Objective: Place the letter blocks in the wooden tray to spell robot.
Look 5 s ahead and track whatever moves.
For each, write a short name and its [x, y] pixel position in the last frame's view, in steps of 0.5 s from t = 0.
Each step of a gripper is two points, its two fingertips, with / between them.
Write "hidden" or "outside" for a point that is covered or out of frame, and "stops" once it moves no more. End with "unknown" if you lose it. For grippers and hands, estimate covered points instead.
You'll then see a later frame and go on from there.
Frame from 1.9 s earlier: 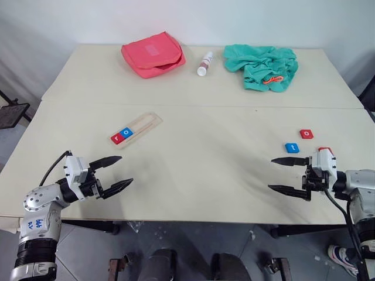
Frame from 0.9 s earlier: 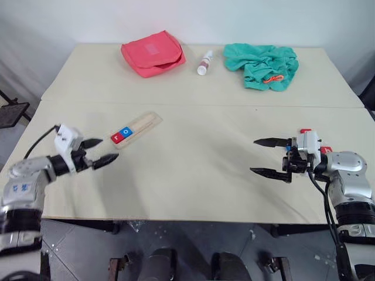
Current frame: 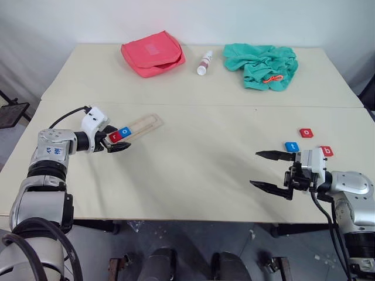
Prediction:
wooden tray: [135, 130] [135, 130] [141, 132] [148, 135] [154, 137] [154, 136] [154, 136] [154, 136] [155, 136] [155, 136] [165, 135]
red letter r block: [115, 136] [115, 136] [126, 141] [139, 148] [148, 151] [149, 150] hidden [149, 150] [150, 151] [149, 151] [152, 148]
blue letter o block: [124, 132] [125, 132] [133, 136] [143, 140] [150, 142] [151, 142] [151, 142] [151, 142] [152, 142] [151, 142] [158, 140]
left gripper: [118, 129]/[131, 144] [119, 130]/[130, 143] [126, 135]/[136, 150] [135, 142]/[144, 160] [138, 143]/[149, 160] [138, 146]/[158, 153] [139, 145]/[166, 148] [140, 146]/[166, 147] [142, 147]/[162, 148] [141, 149]/[161, 151] [144, 149]/[162, 155]
right gripper: [255, 153]/[249, 181] [255, 149]/[249, 177] [255, 146]/[249, 174] [255, 144]/[249, 171] [254, 142]/[248, 169] [249, 139]/[246, 167] stops

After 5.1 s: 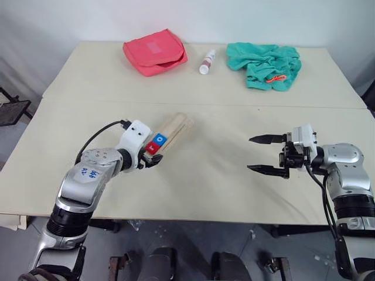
wooden tray: [168, 135] [206, 167] [212, 172] [216, 175] [220, 178] stops
red letter r block: [152, 148] [175, 169] [183, 171] [190, 172] [196, 173] stops
blue letter o block: [159, 139] [188, 167] [196, 170] [202, 172] [209, 174] stops
left gripper: [145, 149]/[163, 156] [177, 159]/[178, 184] [186, 160]/[186, 185] [194, 161]/[194, 186] [202, 161]/[202, 186] [189, 162]/[189, 189] [175, 163]/[174, 192] [168, 160]/[168, 189] [169, 158]/[169, 188] [169, 160]/[169, 190] [169, 163]/[169, 193]
right gripper: [248, 140]/[247, 166] [265, 149]/[262, 174] [273, 154]/[268, 180] [279, 157]/[273, 183] [286, 160]/[278, 186] [307, 160]/[291, 178] [331, 162]/[308, 171] [346, 162]/[318, 166] [344, 161]/[318, 164] [340, 153]/[314, 155] [333, 146]/[311, 147]

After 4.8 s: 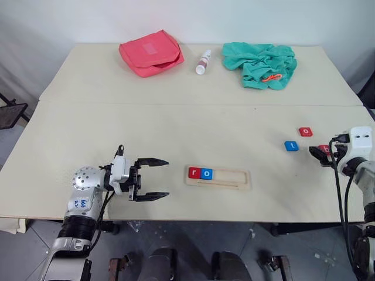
red letter b block: [325, 150] [323, 150] [298, 161] [280, 172] [276, 174] [275, 174] [274, 174] [273, 173] [248, 163] [232, 162] [224, 169]
right gripper: [335, 145]/[309, 147] [331, 147]/[314, 148] [306, 159]/[291, 159] [287, 171]/[272, 170] [280, 169]/[270, 175] [276, 164]/[272, 180] [271, 162]/[273, 186] [272, 166]/[273, 180] [248, 158]/[248, 170] [232, 155]/[231, 171] [225, 159]/[223, 180]

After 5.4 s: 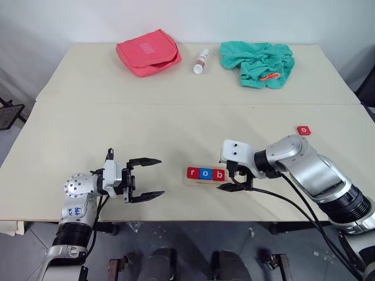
red letter o block: [304, 131] [305, 131] [306, 132] [308, 132] [308, 132] [307, 132] [303, 130] [300, 129] [300, 132] [297, 144] [282, 174]
left gripper: [162, 162]/[165, 191] [162, 160]/[165, 190] [161, 159]/[164, 189] [161, 156]/[163, 186] [162, 156]/[163, 186] [161, 156]/[163, 186] [160, 158]/[163, 188] [159, 160]/[163, 190] [159, 162]/[162, 193] [158, 163]/[160, 194] [151, 158]/[154, 187]
right gripper: [220, 162]/[217, 187] [240, 150]/[231, 173] [290, 149]/[272, 164] [334, 154]/[308, 162] [343, 153]/[315, 159] [339, 152]/[312, 157] [325, 140]/[300, 145] [311, 129]/[288, 134] [307, 131]/[290, 134] [305, 143]/[291, 146] [290, 174]/[275, 175]

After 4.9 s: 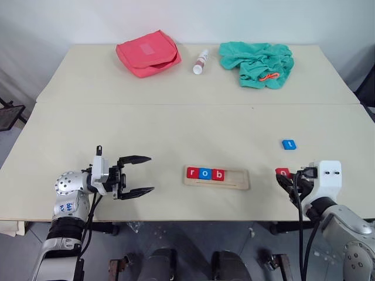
red letter o block: [283, 173] [278, 176] [275, 179] [275, 179] [278, 180] [278, 180] [278, 180] [275, 181] [272, 181] [253, 176] [235, 172]
left gripper: [151, 159]/[155, 188] [151, 157]/[154, 187] [154, 159]/[156, 189] [159, 167]/[161, 199] [159, 171]/[161, 205] [160, 170]/[162, 203] [160, 170]/[163, 203] [160, 170]/[163, 203] [159, 170]/[163, 203] [160, 169]/[163, 201] [159, 166]/[161, 198]
right gripper: [291, 174]/[276, 174] [290, 175]/[272, 179] [292, 171]/[271, 184] [285, 161]/[276, 185] [281, 165]/[271, 187] [288, 164]/[280, 187] [284, 163]/[282, 188] [278, 168]/[279, 190] [274, 173]/[275, 189] [255, 170]/[255, 183] [238, 167]/[237, 179]

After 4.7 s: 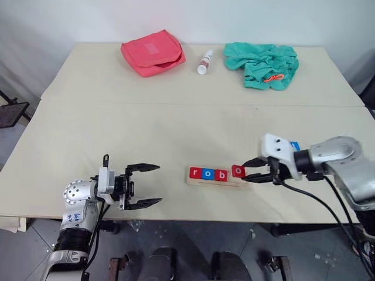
red letter o block: [238, 171] [232, 173] [233, 175] [233, 176] [235, 175] [238, 174] [238, 174] [236, 180] [235, 181] [233, 181] [232, 180]
right gripper: [242, 166]/[241, 179] [235, 167]/[234, 180] [235, 163]/[234, 185] [231, 169]/[231, 178] [229, 177]/[229, 180] [235, 175]/[234, 178] [241, 162]/[241, 164] [235, 169]/[235, 171] [240, 175]/[240, 177] [239, 179]/[239, 181] [241, 178]/[241, 180]

